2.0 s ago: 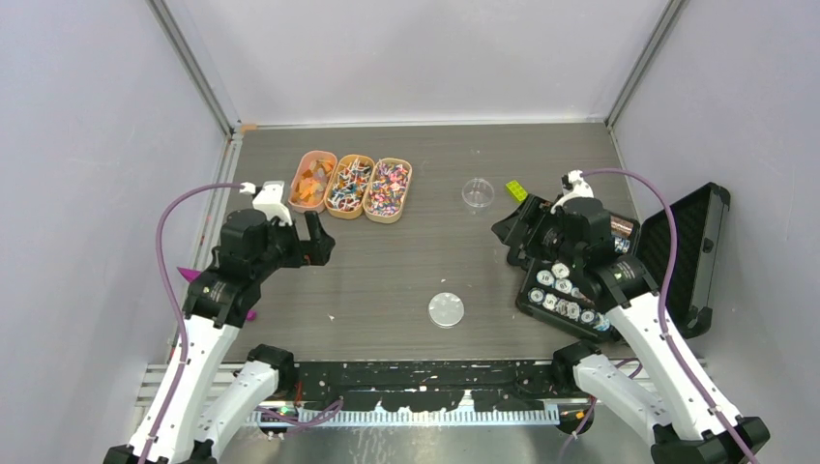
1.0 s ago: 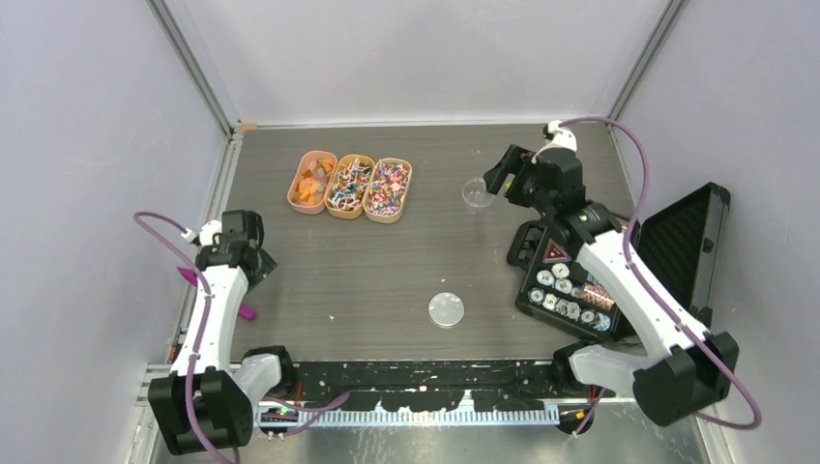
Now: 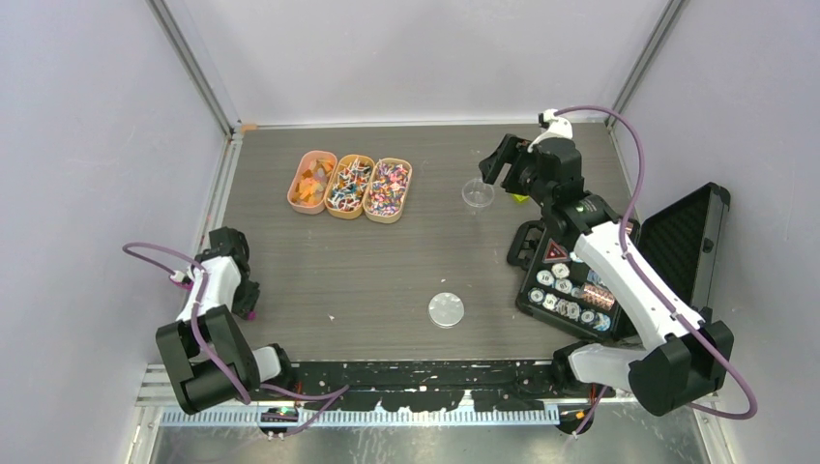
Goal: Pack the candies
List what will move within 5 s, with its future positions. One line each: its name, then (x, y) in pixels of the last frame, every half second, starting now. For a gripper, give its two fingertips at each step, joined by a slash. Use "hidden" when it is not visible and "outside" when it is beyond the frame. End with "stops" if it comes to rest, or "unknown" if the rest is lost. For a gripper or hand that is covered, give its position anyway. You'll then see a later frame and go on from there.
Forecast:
magenta plastic scoop: (213, 291) (235, 275) (271, 252) (318, 233) (363, 219) (391, 218) (395, 219) (394, 218) (395, 218) (404, 219) (410, 225)
robot's left gripper: (244, 318)/(248, 312) (261, 305)/(261, 304) (292, 285)/(293, 284) (343, 273)/(343, 272) (370, 255)/(370, 254) (395, 274)/(395, 273) (399, 271)/(399, 271) (397, 273)/(397, 272) (396, 278)/(396, 267) (347, 262)/(370, 258) (336, 233)/(367, 250)
robot's right gripper: (484, 164)/(512, 171) (485, 165)/(512, 173) (463, 178)/(487, 184) (425, 189)/(439, 193) (412, 170)/(419, 183) (395, 174)/(397, 182) (396, 181)/(397, 184) (395, 182)/(395, 184) (398, 183)/(398, 183) (421, 192)/(421, 192) (441, 221)/(441, 221)

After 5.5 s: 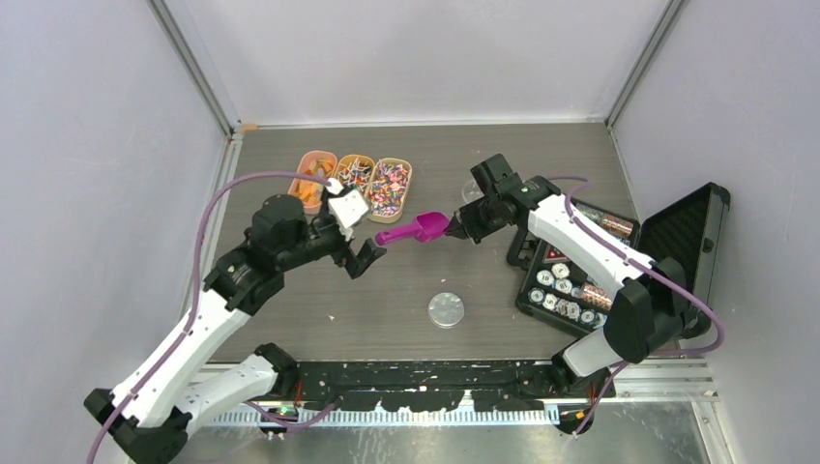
magenta plastic scoop: (415, 231) (414, 231) (413, 232) (412, 232) (410, 232) (365, 235) (315, 237) (303, 248) stops
clear plastic cup: (478, 194) (478, 194) (478, 194) (478, 194) (478, 194) (478, 194) (478, 194) (478, 194) (478, 194) (458, 216) (422, 239)
robot's left gripper: (363, 212)/(387, 249) (382, 211)/(401, 244) (394, 222)/(406, 246) (398, 225)/(407, 242) (397, 228)/(401, 236) (355, 212)/(363, 217) (305, 245)/(315, 247) (292, 257)/(302, 260) stops
robot's right gripper: (448, 233)/(448, 233) (446, 235)/(446, 235) (444, 236)/(444, 236) (442, 236)/(442, 236) (441, 238)/(441, 238) (447, 217)/(458, 238) (462, 182)/(484, 186) (481, 181)/(487, 181) (473, 191)/(478, 191) (454, 220)/(459, 220) (404, 239)/(408, 239)

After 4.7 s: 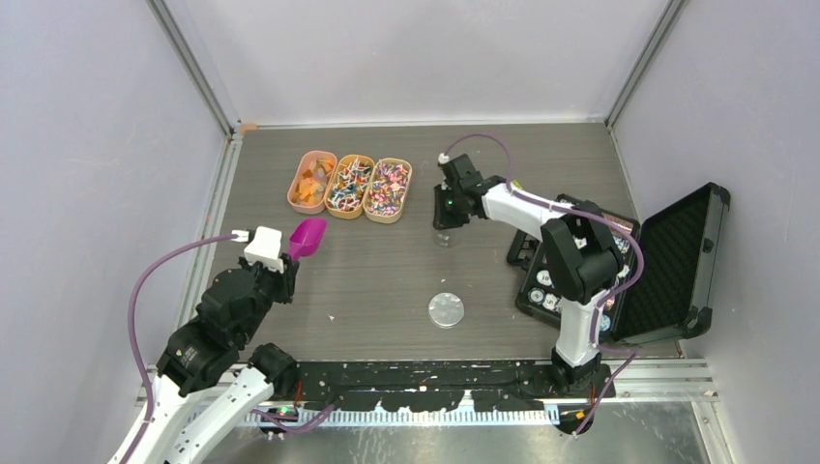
magenta plastic scoop: (299, 249) (299, 249) (302, 241) (305, 234) (299, 215) (291, 194) (292, 191) (293, 188) (295, 186) (298, 189) (302, 196)
clear plastic cup: (445, 231) (406, 245) stops
robot's left gripper: (287, 258)/(297, 260) (287, 257)/(297, 260) (289, 258)/(299, 261) (293, 237)/(304, 240) (281, 225)/(291, 226) (285, 199)/(294, 200) (282, 188)/(292, 190) (283, 187)/(292, 189) (289, 186)/(297, 188) (290, 192)/(298, 194) (293, 205)/(302, 206)
robot's right gripper: (434, 227)/(438, 227) (393, 242)/(397, 241) (389, 229)/(410, 226) (441, 234)/(465, 227) (450, 252)/(475, 243) (453, 255)/(479, 245) (458, 250)/(485, 240) (456, 246)/(484, 236) stops

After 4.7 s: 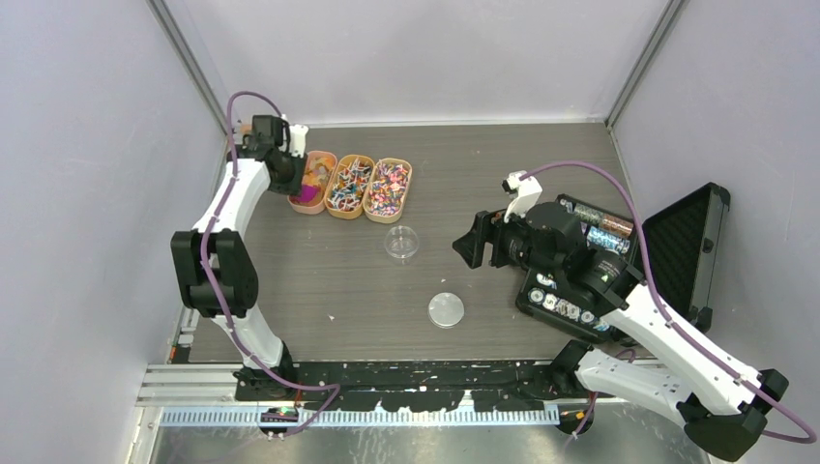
magenta plastic scoop: (299, 191) (304, 200) (306, 202) (305, 200) (304, 190) (307, 179) (310, 169) (330, 192) (347, 216) (363, 239) (368, 252)
portion of orange candies: (311, 183) (314, 182) (317, 178) (317, 176) (313, 169) (316, 161) (319, 152) (341, 178) (361, 205) (380, 233) (387, 247)
robot's left gripper: (291, 193)/(299, 194) (294, 211)/(302, 213) (295, 216)/(303, 217) (294, 216)/(302, 217) (292, 209)/(300, 211) (290, 193)/(299, 195) (293, 184)/(302, 185) (326, 228)/(334, 232) (342, 251)/(349, 257) (347, 255)/(354, 262) (348, 257)/(354, 264)
robot's right gripper: (455, 243)/(483, 235) (458, 243)/(485, 234) (461, 243)/(488, 234) (461, 244)/(488, 236) (460, 244)/(488, 236) (462, 243)/(490, 236) (468, 245)/(498, 238) (464, 245)/(494, 239) (469, 251)/(498, 245) (475, 250)/(504, 244) (477, 251)/(507, 245)

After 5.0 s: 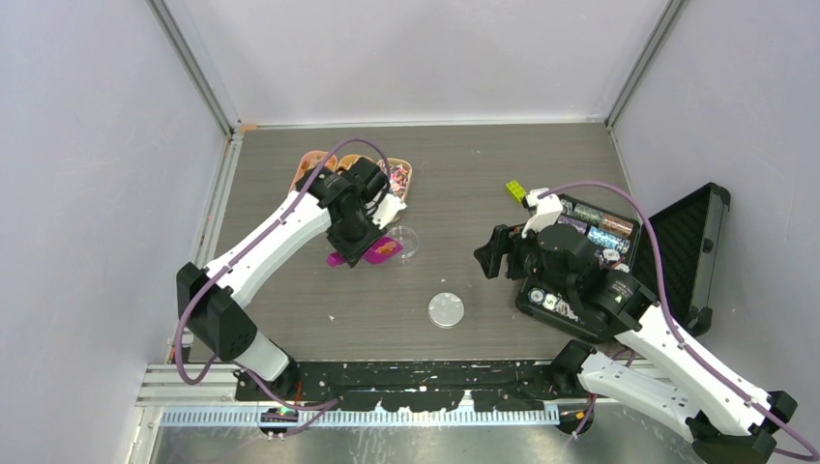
magenta plastic scoop: (368, 253) (370, 250) (374, 249) (367, 237) (359, 225) (301, 203) (291, 198) (291, 200) (293, 201) (299, 199) (304, 197)
portion of orange candies: (387, 247) (396, 245) stops
robot's left gripper: (348, 257)/(354, 264) (351, 253)/(357, 260) (356, 250)/(362, 258) (358, 249)/(364, 256) (337, 231)/(344, 239) (283, 215)/(292, 219) (276, 208)/(285, 212) (278, 203)/(286, 207) (278, 206)/(286, 209) (283, 204)/(291, 207) (289, 205)/(297, 209)
robot's right gripper: (477, 251)/(507, 245) (478, 255)/(508, 248) (479, 256)/(509, 250) (479, 257)/(509, 251) (479, 257)/(508, 251) (477, 258)/(506, 251) (473, 261)/(501, 254) (467, 265)/(496, 257) (463, 264)/(492, 256) stops

